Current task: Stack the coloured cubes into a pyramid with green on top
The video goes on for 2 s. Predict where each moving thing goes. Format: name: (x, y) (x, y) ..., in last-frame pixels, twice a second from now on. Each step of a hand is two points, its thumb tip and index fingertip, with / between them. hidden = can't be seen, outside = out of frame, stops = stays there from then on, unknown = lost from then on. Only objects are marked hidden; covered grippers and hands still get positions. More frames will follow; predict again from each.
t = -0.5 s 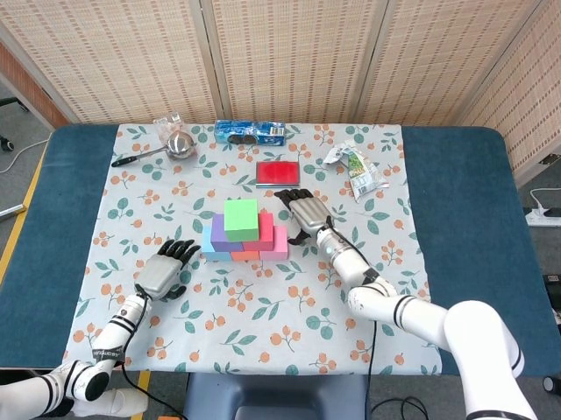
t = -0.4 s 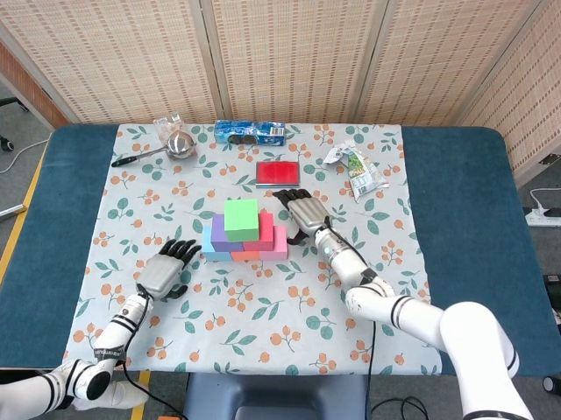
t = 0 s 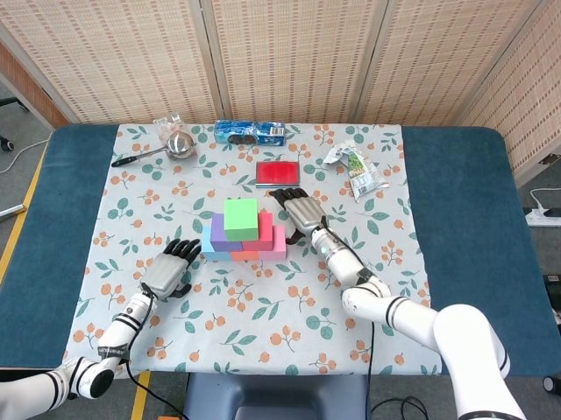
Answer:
left robot hand: (190, 285)/(201, 248) (187, 287)/(200, 247) (173, 285)/(184, 242) (114, 284)/(113, 237) (56, 289)/(43, 241)
right robot hand: (286, 240)/(269, 193) (287, 240)/(272, 193) (298, 238)/(283, 189) (353, 236)/(346, 182) (415, 240)/(419, 182)

